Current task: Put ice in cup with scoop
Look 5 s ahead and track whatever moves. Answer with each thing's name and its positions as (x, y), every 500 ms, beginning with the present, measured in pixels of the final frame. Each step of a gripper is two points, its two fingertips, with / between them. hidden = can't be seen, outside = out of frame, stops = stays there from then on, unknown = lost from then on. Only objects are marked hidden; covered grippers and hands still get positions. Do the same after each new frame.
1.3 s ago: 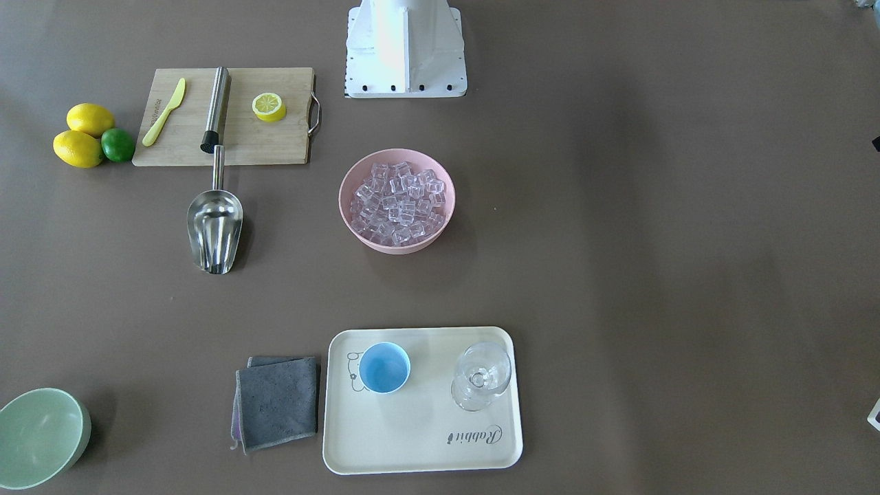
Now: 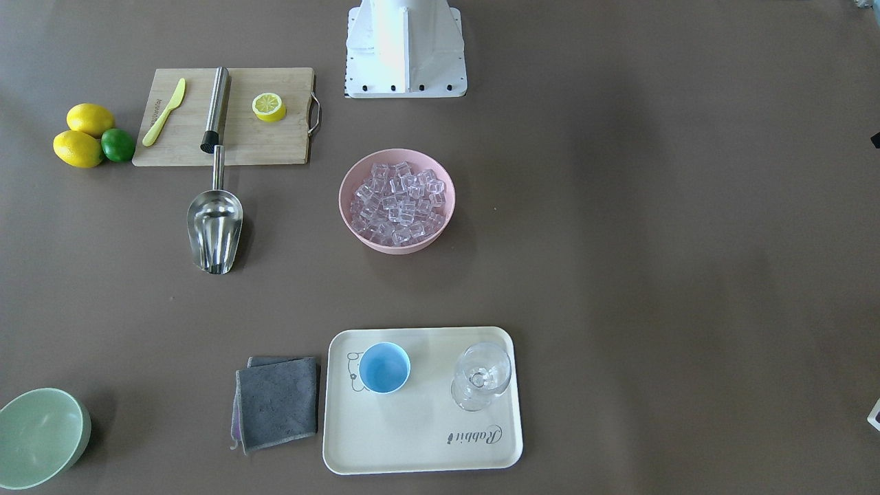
robot's left gripper: outside/(871, 144) outside/(870, 143) outside/(868, 144) outside/(860, 144) (870, 144)/(829, 142) (825, 158)/(782, 142) (788, 168)/(746, 142) (735, 182)/(698, 147) (711, 194)/(676, 156) (692, 197)/(659, 158) (670, 204)/(638, 165)
robot's right gripper: outside outside outside (137, 165)/(79, 174) (220, 151)/(168, 158) (232, 161)/(184, 166) (242, 167)/(196, 171) (241, 168)/(200, 170) (241, 168)/(202, 170) (233, 167)/(220, 168) (225, 160)/(214, 161)

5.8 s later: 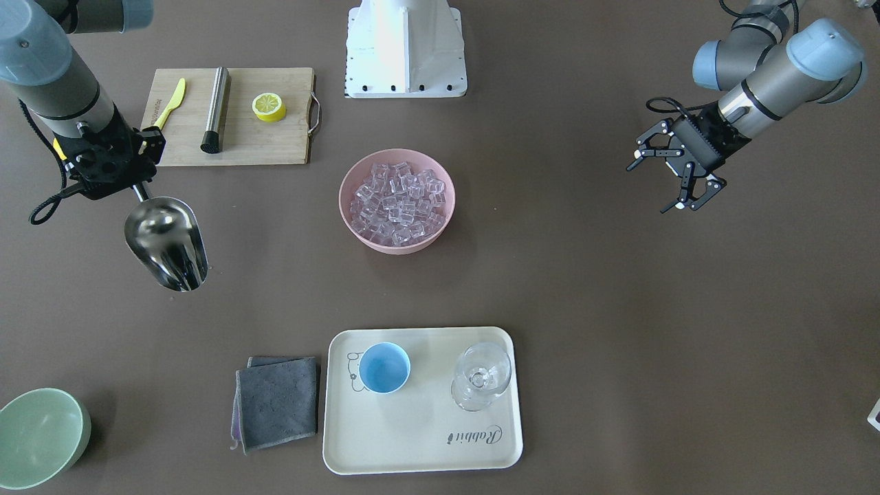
metal scoop: (161, 232) (185, 203) (214, 173) (249, 151) (285, 136) (303, 136) (314, 142) (325, 148) (330, 149) (336, 155) (344, 166)
robot's left gripper: (659, 213)/(627, 174) (605, 202)/(574, 165) (570, 189)/(544, 153) (551, 201)/(525, 164) (536, 210)/(511, 172) (528, 219)/(503, 181) (518, 225)/(493, 188) (501, 216)/(479, 178) (486, 208)/(466, 170) (478, 210)/(458, 171) (476, 211)/(457, 173)
robot's right gripper: (147, 179)/(135, 184) (140, 155)/(128, 162) (153, 131)/(144, 140) (175, 91)/(165, 100) (216, 75)/(207, 84) (254, 78)/(247, 88) (270, 83)/(262, 93) (273, 87)/(265, 96) (274, 88)/(266, 97) (281, 95)/(273, 104) (289, 108)/(282, 116)

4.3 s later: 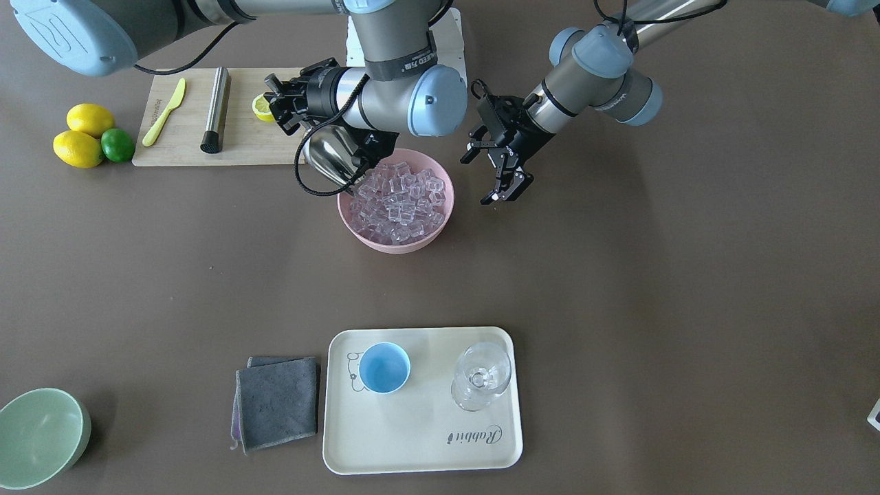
metal scoop: (331, 150) (340, 161) (349, 172) (353, 178) (354, 180) (356, 182) (358, 181) (360, 176) (362, 176) (364, 173) (365, 166)
cluster of clear ice cubes: (390, 201) (392, 201) (394, 202) (397, 202) (400, 201) (402, 200) (403, 199) (403, 195) (403, 191) (402, 186) (402, 179)
clear ice cube: (435, 186) (434, 184) (433, 183) (439, 182) (448, 182) (465, 183) (487, 184) stops
clear ice cube: (436, 201) (435, 200) (435, 200) (437, 199) (442, 199) (460, 207) (488, 220) stops
robot's right gripper: (277, 90)/(269, 98) (285, 101)/(277, 109) (293, 116)/(286, 124) (299, 132)/(292, 140) (301, 138)/(294, 147) (296, 140)/(290, 149) (300, 146)/(295, 155) (300, 146)/(295, 155) (304, 156)/(299, 165) stops

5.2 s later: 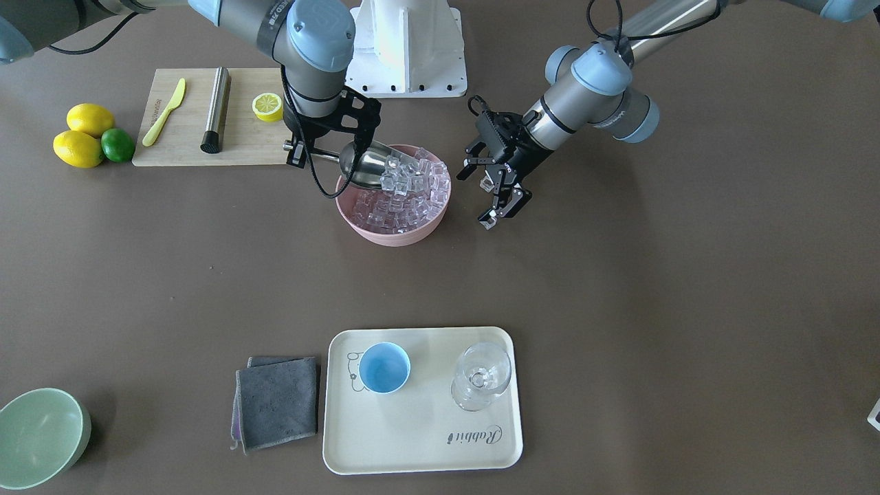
metal scoop: (366, 164) (360, 165) (354, 166) (342, 177) (330, 189) (314, 209) (299, 233) (312, 240) (324, 247) (337, 260) (351, 274)
cluster of clear ice cubes: (401, 176) (392, 177) (382, 177) (366, 189) (350, 202) (330, 222) (312, 246) (321, 252) (331, 258) (342, 270) (354, 282)
robot's left gripper: (479, 225)/(458, 186) (480, 224)/(460, 186) (481, 224)/(460, 186) (481, 224)/(460, 186) (481, 224)/(461, 185) (506, 221)/(484, 183) (566, 201)/(540, 165) (667, 189)/(634, 152) (761, 176)/(721, 147) (837, 157)/(793, 146) outside/(849, 134)
robot's right gripper: (304, 153)/(301, 162) (301, 149)/(298, 158) (286, 150)/(282, 160) (287, 158)/(282, 168) (284, 166)/(277, 176) (275, 181)/(265, 190) (277, 207)/(267, 215) (282, 197)/(272, 204) (294, 190)/(283, 196) (328, 202)/(316, 208) (346, 211)/(334, 216)

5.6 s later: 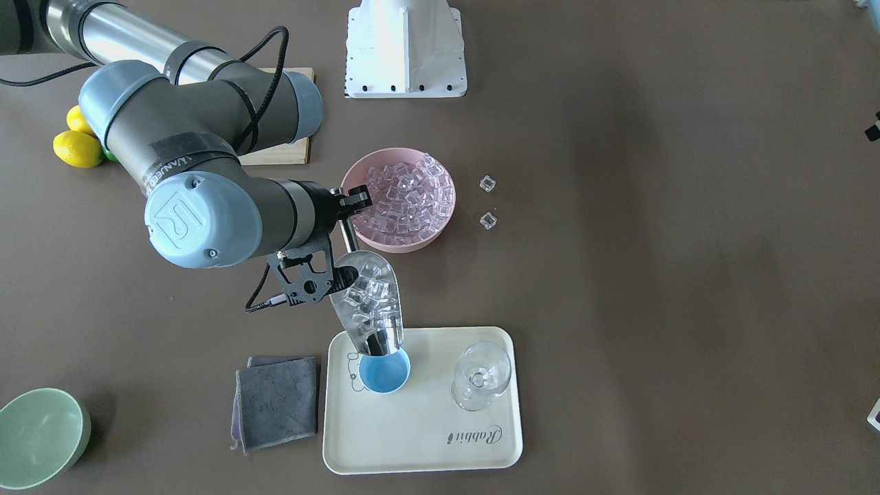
metal scoop: (366, 290) (368, 284) (367, 282) (362, 284) (361, 283) (360, 281) (363, 279) (363, 277) (362, 276) (360, 275) (328, 271)
cluster of clear ice cubes: (369, 297) (371, 295) (371, 299) (369, 311) (373, 328) (378, 344) (383, 357) (387, 364) (389, 368) stops
robot's left gripper: outside/(865, 136) outside/(871, 140) outside outside outside outside outside outside stops
robot's right gripper: (356, 207)/(344, 212) (366, 198)/(354, 202) (366, 195)/(355, 199) (362, 196)/(351, 200) (362, 193)/(352, 197) (362, 193)/(351, 196) (364, 190)/(354, 193) (365, 189)/(354, 193) (366, 188)/(355, 192) (360, 187)/(350, 191) (325, 192)/(313, 198)

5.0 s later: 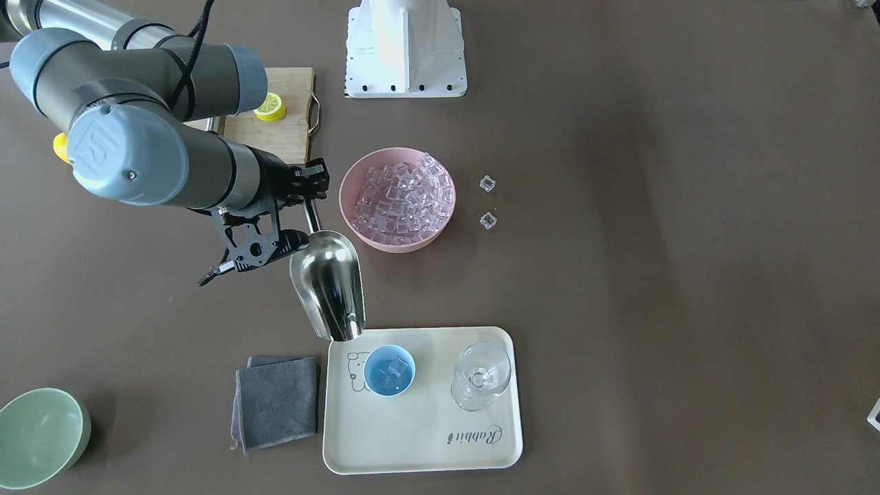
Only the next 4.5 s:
metal scoop: (325, 271) (267, 258) (216, 237) (208, 238) stops
robot's right gripper: (321, 193)/(310, 198) (279, 187)/(267, 189) (215, 167)/(203, 168) (213, 171)/(201, 172) (219, 182)/(209, 182) (222, 181)/(211, 181) (230, 181)/(206, 182) (243, 175)/(197, 177) (235, 175)/(187, 178) (193, 189)/(142, 199)

